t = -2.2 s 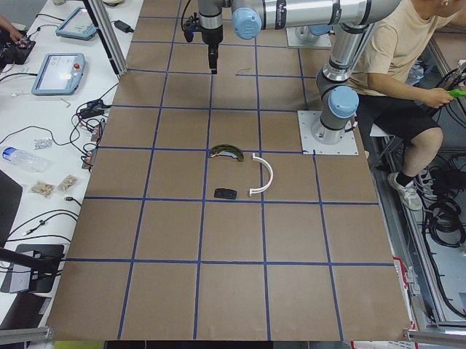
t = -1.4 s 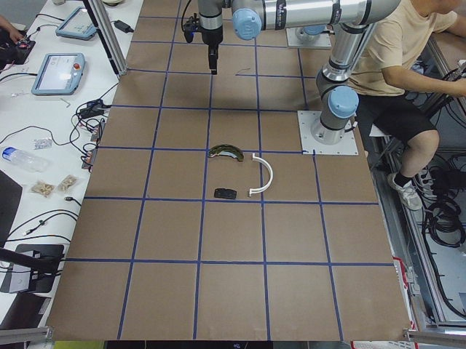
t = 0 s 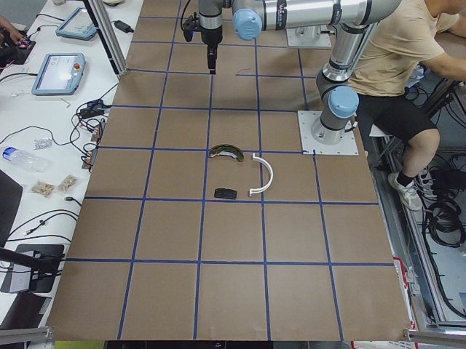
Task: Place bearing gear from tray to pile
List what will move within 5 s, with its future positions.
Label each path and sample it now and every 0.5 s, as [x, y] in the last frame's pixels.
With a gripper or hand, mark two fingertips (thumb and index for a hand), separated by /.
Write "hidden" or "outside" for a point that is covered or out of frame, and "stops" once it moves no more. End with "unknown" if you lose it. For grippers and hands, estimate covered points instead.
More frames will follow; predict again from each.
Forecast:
small black bearing gear: hidden hidden hidden hidden hidden hidden hidden hidden hidden [217, 64] [222, 75]
robot's right gripper: outside outside outside outside outside outside outside [202, 15]/[202, 12] [204, 45]/[204, 42] [219, 67]/[220, 64] [223, 76]/[225, 72]

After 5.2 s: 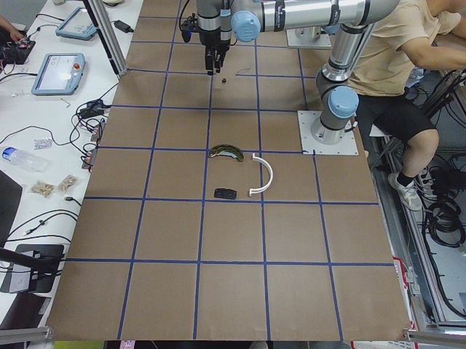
small black bearing gear: [224, 80] [224, 80] [224, 80] [224, 80] [224, 80] [224, 80] [224, 80] [212, 85] [200, 90] [192, 102] [197, 134]
hand of person in yellow shirt on the left: outside outside outside outside outside outside outside outside outside [446, 82]/[448, 90] [420, 82]/[418, 91]
robot's left gripper: [211, 76]/[213, 61] [206, 78]/[208, 63] [205, 73]/[206, 60] [207, 76]/[209, 63] [215, 86]/[218, 74] [221, 86]/[223, 76] [224, 87]/[225, 79] [221, 84]/[221, 81] [204, 84]/[204, 80] [190, 108]/[191, 104] [201, 142]/[202, 137]
robot's right gripper: [219, 73]/[221, 69] [197, 38]/[198, 27] [199, 2]/outside outside outside outside outside outside outside outside outside

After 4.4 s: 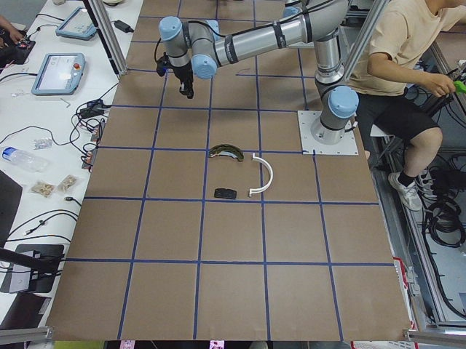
small black bearing gear: [191, 94] [195, 128] [207, 151] [217, 167] [221, 166] stops
small black bearing gear: hidden hidden hidden hidden [215, 21] [222, 45] [228, 70] [230, 78] [230, 80] stops
hand of person in yellow shirt on the left: [452, 82]/[454, 90] [426, 80]/[425, 89] [399, 96]/[396, 105] [380, 110]/[374, 118] stops
robot's left gripper: [191, 100]/[192, 96] [197, 136]/[198, 131] [210, 160]/[211, 156] [218, 170]/[218, 165] [222, 167]/[222, 162] [221, 169]/[222, 159] [211, 169]/[213, 151] [199, 140]/[201, 123] [197, 114]/[199, 98] [204, 90]/[205, 77] [214, 88]/[216, 75]
robot's right gripper: outside outside outside [215, 2]/outside [215, 28]/[214, 26] [218, 57]/[217, 55] [225, 74]/[225, 71] [229, 79]/[228, 74] [210, 38]/[210, 28] [218, 2]/outside [222, 0]/outside

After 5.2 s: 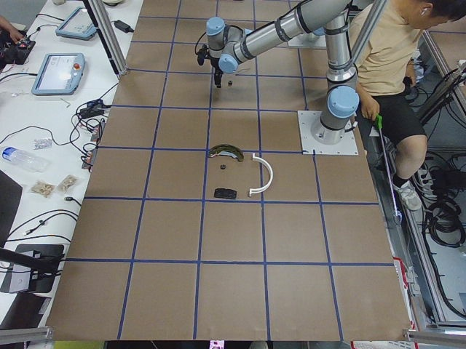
small black bearing gear: [230, 83] [230, 83] [230, 83] [230, 83] [230, 83] [230, 83] [230, 83] [230, 84] [221, 90] [206, 99] [207, 121]
hand of person in yellow shirt on the left: [379, 112]/[374, 120] [379, 112]/[374, 120] [379, 113]/[374, 121] [379, 113]/[374, 121] [379, 113]/[374, 121] [379, 112]/[374, 119] [379, 107]/[374, 114] [380, 102]/[375, 108] [391, 94]/[387, 101] [409, 84]/[407, 93] [415, 81]/[413, 90]
hand of person in yellow shirt on the right: [407, 83]/[411, 88] [406, 82]/[410, 87] [406, 80]/[409, 85] [406, 84]/[409, 89] [407, 89]/[410, 95] [407, 92]/[410, 98] [406, 93]/[410, 98] [406, 93]/[409, 99] [406, 91]/[409, 97] [407, 88]/[410, 94] outside
robot's left gripper: [218, 88]/[220, 75] [223, 89]/[225, 77] [225, 89]/[226, 80] [226, 84]/[226, 84] [223, 82]/[223, 82] [226, 87]/[227, 81] [227, 89]/[228, 79] [229, 88]/[229, 83] [221, 84]/[222, 81] [203, 94]/[203, 90] [206, 137]/[206, 133]

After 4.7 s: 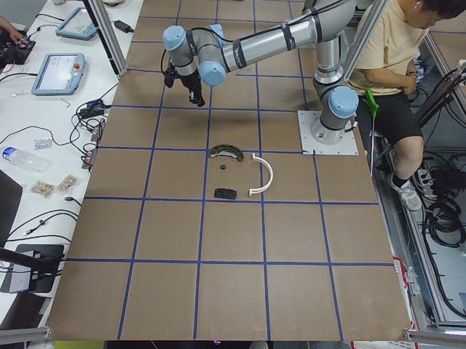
small black bearing gear: [202, 103] [210, 129] [218, 156] [223, 168] stops
hand of person in yellow shirt on the left: [414, 81]/[413, 90] [416, 81]/[414, 90] [417, 81]/[415, 90] [418, 79]/[415, 88] [417, 76]/[414, 85] [417, 73]/[414, 83] stops
robot's left gripper: [201, 106]/[201, 102] [209, 150]/[210, 145] [216, 169]/[217, 164] [222, 171]/[223, 167] [223, 171]/[224, 167] [223, 172]/[223, 167] [220, 176]/[223, 164] [216, 170]/[219, 153] [207, 134]/[209, 117] [205, 93]/[207, 77] [210, 75]/[212, 60]

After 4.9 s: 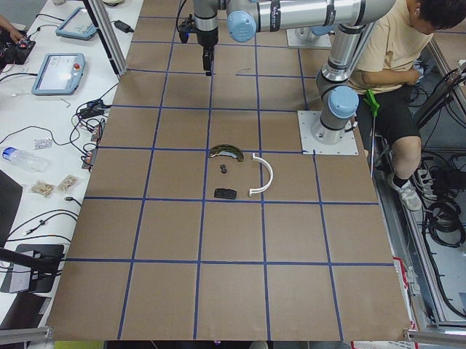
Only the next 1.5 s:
robot's left gripper: [209, 77]/[211, 62] [217, 67]/[219, 53] stops

